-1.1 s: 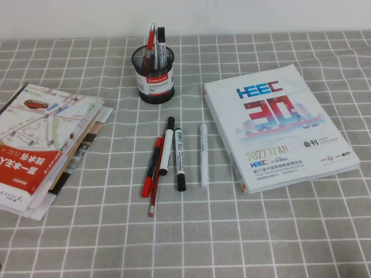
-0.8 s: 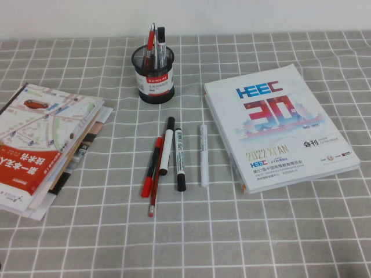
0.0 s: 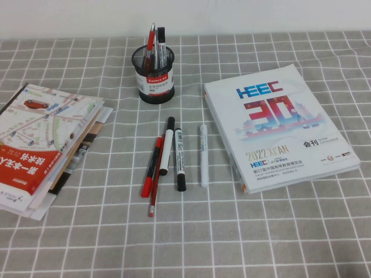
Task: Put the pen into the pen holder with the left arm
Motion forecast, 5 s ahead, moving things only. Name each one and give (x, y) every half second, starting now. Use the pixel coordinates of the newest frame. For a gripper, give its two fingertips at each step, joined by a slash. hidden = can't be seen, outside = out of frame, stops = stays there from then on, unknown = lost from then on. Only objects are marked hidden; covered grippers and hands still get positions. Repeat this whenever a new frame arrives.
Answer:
red and black pen: (152, 167) (152, 167) (152, 167) (152, 167) (152, 167) (152, 167) (152, 167) (152, 167) (149, 166) (143, 161) (143, 64)
robot's left gripper: outside outside outside (28, 206)/(28, 206) (93, 166)/(93, 166) (139, 154)/(139, 154) (151, 155)/(155, 156) (144, 161)/(155, 165) (142, 165)/(153, 168) (143, 163)/(146, 164) (145, 64)/(148, 65)

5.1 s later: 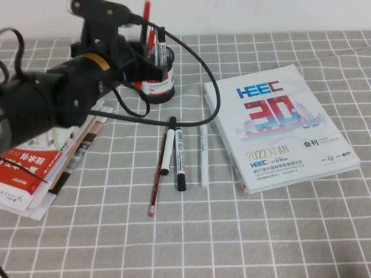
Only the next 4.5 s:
red and black pen: (143, 45) (138, 21) (135, 8) (140, 35) (144, 60) (146, 60) stops
robot's left gripper: (142, 48)/(145, 49) (117, 9)/(120, 9) (134, 9)/(137, 9) (141, 41)/(143, 42) (136, 46)/(145, 47) (129, 32)/(136, 33) (88, 28)/(88, 28) (37, 123)/(37, 123) (42, 169)/(42, 169) outside

